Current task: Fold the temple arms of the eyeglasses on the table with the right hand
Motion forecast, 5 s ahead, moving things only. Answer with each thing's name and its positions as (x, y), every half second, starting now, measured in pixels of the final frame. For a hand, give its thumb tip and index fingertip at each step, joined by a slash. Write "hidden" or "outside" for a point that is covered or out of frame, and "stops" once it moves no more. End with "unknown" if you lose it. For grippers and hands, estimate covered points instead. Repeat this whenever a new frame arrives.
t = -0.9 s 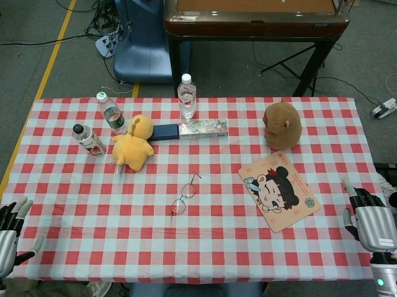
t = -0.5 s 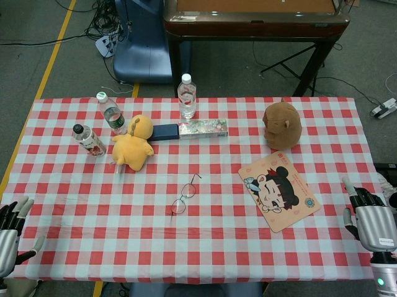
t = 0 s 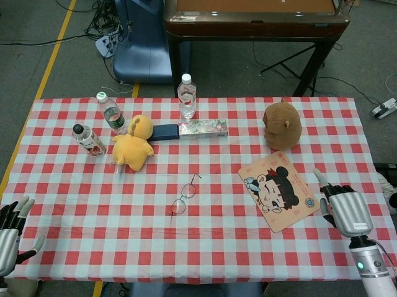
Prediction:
left robot hand: (43, 237)/(34, 200) (39, 238)/(29, 201) (35, 238)/(24, 201) (30, 241)/(19, 205) (25, 243)/(13, 207) (26, 243)/(14, 208) (29, 243)/(17, 207) (35, 241)/(25, 205) (27, 244)/(14, 209) (25, 245)/(13, 209) (29, 245)/(16, 209)
right robot hand: (323, 199)/(315, 170) (273, 193)/(259, 168) (231, 187)/(215, 165) (208, 193)/(190, 170) (196, 205)/(177, 183) (195, 209)/(176, 188) (209, 215)/(187, 194) (222, 231)/(197, 211) (190, 239)/(164, 222) (191, 221)/(169, 201) (197, 211)/(181, 192)

